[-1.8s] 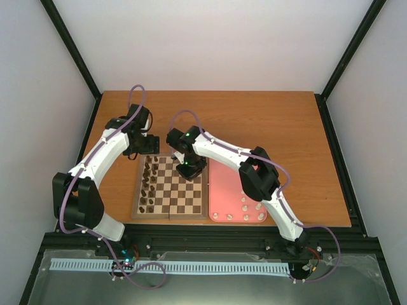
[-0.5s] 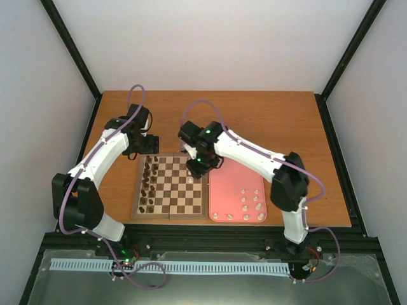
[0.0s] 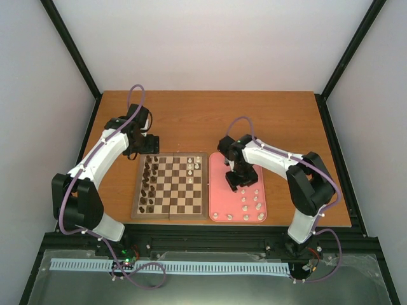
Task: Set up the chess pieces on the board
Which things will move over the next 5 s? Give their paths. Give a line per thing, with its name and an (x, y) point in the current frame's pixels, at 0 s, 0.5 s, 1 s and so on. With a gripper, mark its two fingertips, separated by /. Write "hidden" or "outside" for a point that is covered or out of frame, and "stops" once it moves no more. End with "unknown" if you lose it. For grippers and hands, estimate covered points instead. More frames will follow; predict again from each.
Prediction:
white pawn: (243, 191) (243, 191) (243, 191) (243, 191) hidden hidden hidden hidden hidden (189, 187) (189, 187)
robot's right gripper: (234, 191)/(247, 186) (240, 192)/(247, 190) (240, 191)/(244, 190) (243, 193)/(244, 192) (214, 175)/(215, 175) (192, 188)/(192, 187) (190, 188)/(190, 188) (189, 187)/(189, 187) (189, 188)/(190, 187) (188, 190)/(192, 186) (210, 178)/(218, 173)

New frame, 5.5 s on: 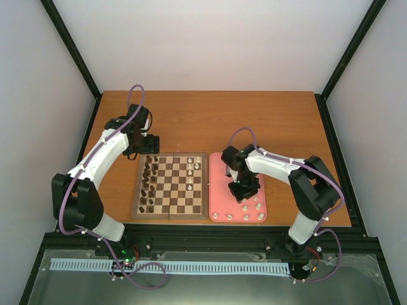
white pawn: (244, 200) (244, 200) hidden hidden hidden hidden hidden hidden hidden (190, 195) (190, 195)
robot's right gripper: (238, 202)/(246, 199) (240, 202)/(245, 200) (242, 197)/(243, 197) (206, 189)/(206, 188) (193, 190)/(193, 189) (189, 194)/(189, 193) (188, 195)/(189, 194) (190, 196)/(191, 196) (190, 197)/(192, 194) (193, 194)/(198, 186) (247, 186)/(255, 183)

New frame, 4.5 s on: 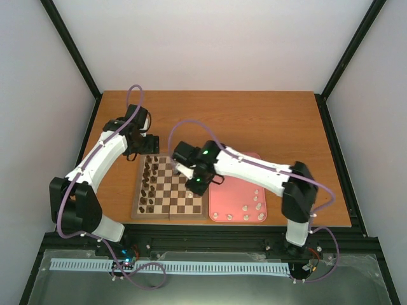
robot's right gripper: (195, 192)/(201, 184) (248, 187)/(256, 184) (252, 193)/(259, 191) (254, 194)/(257, 193) (253, 189)/(254, 189) (216, 184)/(217, 184) (195, 196)/(196, 196) (195, 200)/(195, 199) (194, 199)/(195, 198) (193, 196)/(194, 196) (196, 199)/(196, 198)

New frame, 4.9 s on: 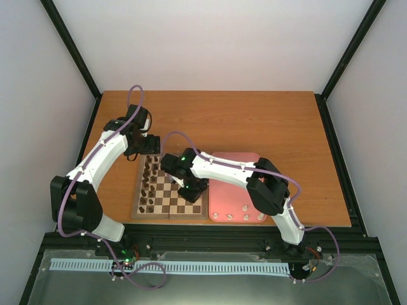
robot's right gripper: (195, 198)/(196, 198) (192, 200)/(192, 199) (192, 202)/(192, 202) (191, 204)/(192, 202) (191, 204)/(193, 201) (190, 203)/(192, 200) (189, 201)/(192, 196) (227, 189)/(235, 183) (250, 197)/(258, 194) (253, 197)/(256, 197) (253, 200)/(257, 199)

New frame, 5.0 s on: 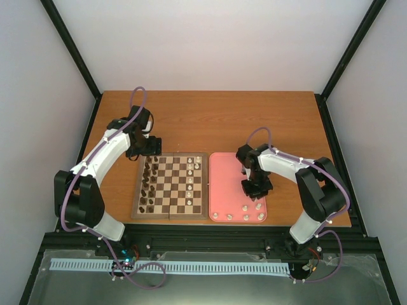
robot's left gripper: (138, 153)/(159, 152) (138, 153)/(159, 152) (141, 147)/(162, 146) (142, 143)/(163, 142) (140, 143)/(161, 141) (139, 143)/(160, 141) stops
robot's right gripper: (253, 200)/(257, 199) (254, 194)/(256, 194) (241, 175)/(242, 175) (208, 200)/(208, 199) (192, 208)/(193, 207) (189, 213)/(189, 212) (189, 212)/(189, 211) (189, 213)/(190, 212) (189, 213)/(191, 211) stops

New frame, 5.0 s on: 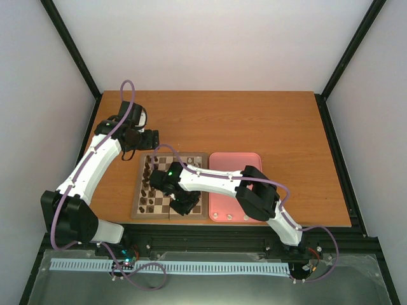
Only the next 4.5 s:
white bishop: hidden hidden (245, 208) (245, 208) (245, 208) (245, 208) (245, 208) (245, 208) hidden (200, 169)
robot's right gripper: (188, 213)/(191, 208) (185, 206)/(193, 198) (215, 206)/(224, 198) (213, 216)/(221, 210) (213, 218)/(219, 213) (216, 210)/(225, 203) (242, 207)/(252, 204) (244, 208)/(248, 206) (231, 186)/(233, 185) (203, 169)/(205, 168)

